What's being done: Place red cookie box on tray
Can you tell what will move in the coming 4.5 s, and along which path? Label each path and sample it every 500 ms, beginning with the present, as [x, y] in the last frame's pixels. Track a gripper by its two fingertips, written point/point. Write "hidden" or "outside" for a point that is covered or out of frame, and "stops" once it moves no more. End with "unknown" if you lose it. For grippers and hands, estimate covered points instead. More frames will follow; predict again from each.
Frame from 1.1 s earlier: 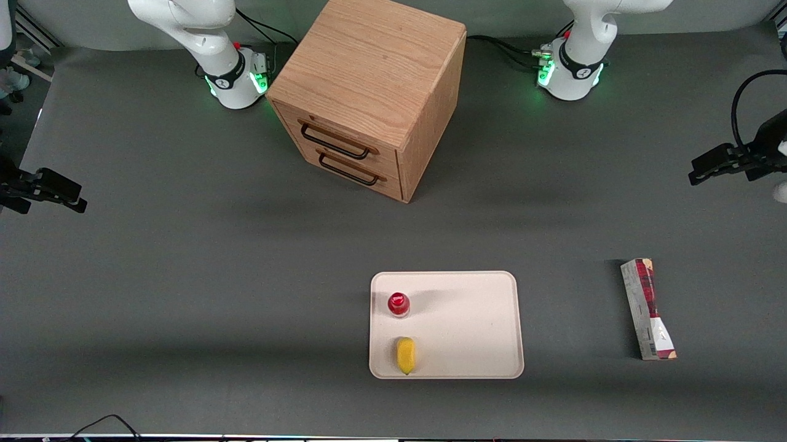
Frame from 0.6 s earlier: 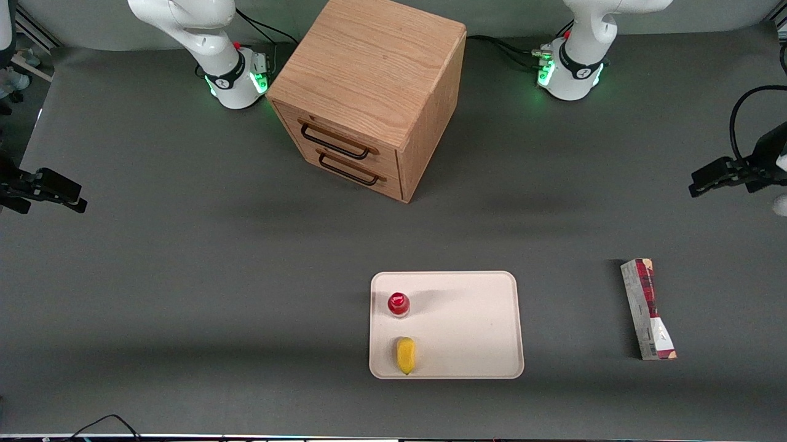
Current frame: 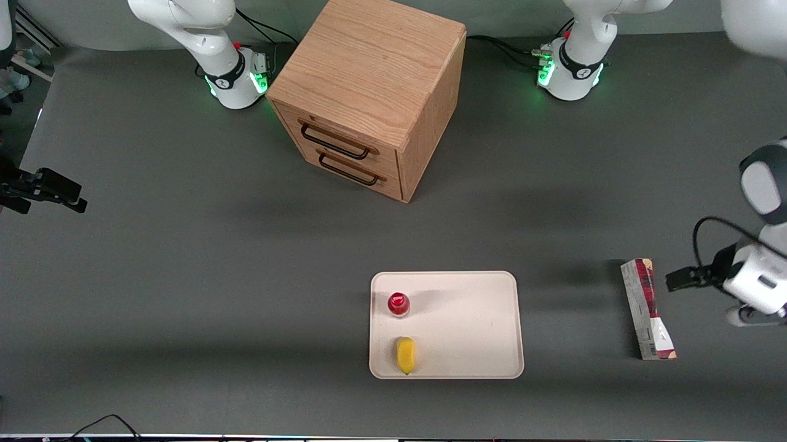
red and white cookie box: [648, 309] [648, 309] [647, 309] [650, 310] [629, 309] [571, 304] [546, 311] [520, 319] [509, 322] [509, 322]
right gripper: [668, 287]/[668, 276] [657, 299]/[663, 290] [646, 310]/[657, 304] [641, 318]/[657, 314] [616, 317]/[633, 313] [557, 312]/[575, 308] [534, 317]/[552, 314] [512, 323]/[528, 320] [543, 309]/[554, 303] [619, 279]/[620, 268]

